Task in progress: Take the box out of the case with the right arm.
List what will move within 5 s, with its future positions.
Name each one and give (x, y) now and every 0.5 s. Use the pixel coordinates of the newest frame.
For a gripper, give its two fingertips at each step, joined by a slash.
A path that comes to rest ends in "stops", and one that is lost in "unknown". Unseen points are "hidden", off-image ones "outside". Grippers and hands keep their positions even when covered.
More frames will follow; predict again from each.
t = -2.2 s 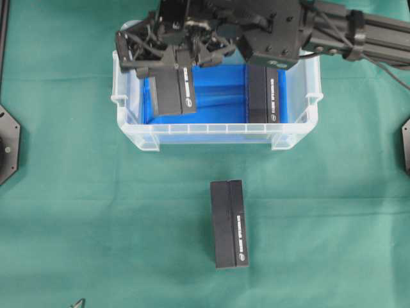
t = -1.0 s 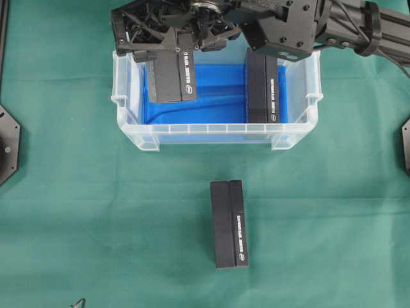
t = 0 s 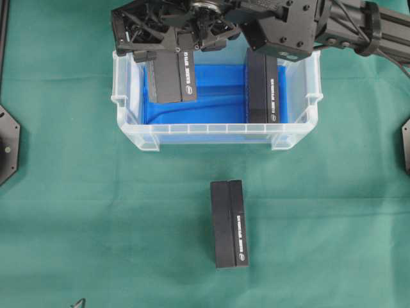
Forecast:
black box with white lettering: (168, 47) (169, 51) (166, 92) (169, 199) (173, 221) (178, 216) (179, 227) (175, 231) (173, 225) (171, 219) (171, 219)
robot's right gripper: (142, 42)/(184, 42) (142, 44)/(183, 43) (135, 86)/(177, 83) (138, 188)/(182, 178) (144, 216)/(187, 204) (149, 208)/(191, 198) (152, 227)/(189, 220) (152, 225)/(186, 221) (155, 223)/(189, 218) (148, 223)/(192, 216) (148, 222)/(192, 215)

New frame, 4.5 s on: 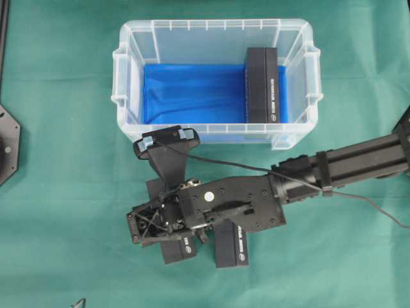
robot's right gripper: (148, 223)/(192, 216) (148, 222)/(192, 215) (146, 212)/(191, 204) (141, 196)/(191, 186) (184, 197)/(233, 185) (252, 201)/(303, 191) (338, 199)/(388, 197) (343, 183)/(392, 180) (344, 111)/(392, 107) (345, 71)/(395, 70) (343, 69)/(393, 69)

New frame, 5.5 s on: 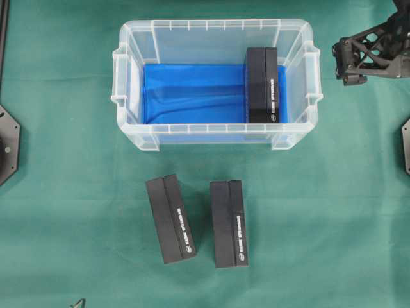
robot's right gripper: (343, 69)/(393, 69) (306, 62)/(354, 66) (244, 65)/(292, 64) (247, 65)/(295, 64) (247, 66)/(295, 64) (247, 66)/(295, 64) (246, 66)/(294, 65) (246, 66)/(294, 65) (241, 70)/(288, 68) (240, 82)/(284, 80) (237, 87)/(280, 86)

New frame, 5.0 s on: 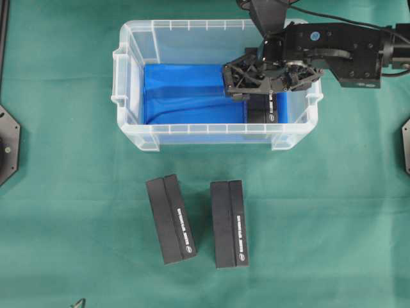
black box with white lettering: (261, 90) (261, 90) (263, 90) (268, 84) (277, 70) (282, 51) (284, 49) (284, 49) (284, 49) (285, 52) (293, 63)
robot's right gripper: (237, 87)/(280, 86) (241, 87)/(274, 87) (245, 86)/(275, 87) (252, 85)/(283, 85) (262, 54)/(297, 55) (266, 32)/(305, 33) stops

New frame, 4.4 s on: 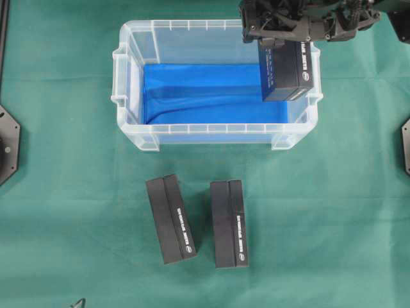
black box with white lettering: (284, 49) (291, 61) (299, 73) (311, 118) (325, 172) (327, 215) (291, 217) (286, 220) stops
robot's right gripper: (267, 30)/(308, 31) (267, 30)/(308, 31) (278, 53)/(319, 51) (293, 132)/(336, 129) (319, 211)/(364, 207) (316, 202)/(360, 200) (279, 208)/(314, 209) (275, 212)/(307, 215) (275, 214)/(307, 217) (268, 214)/(311, 218) (265, 216)/(306, 219)

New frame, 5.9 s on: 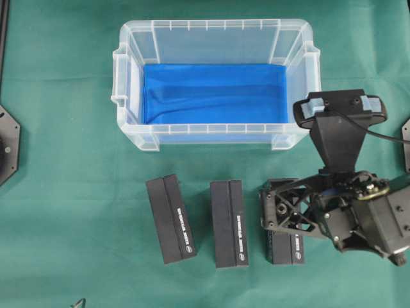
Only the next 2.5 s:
robot's right gripper: (282, 196)/(334, 198) (296, 190)/(348, 192) (345, 182)/(396, 184) (358, 169)/(406, 172) (359, 107)/(406, 107) (359, 70)/(406, 70)

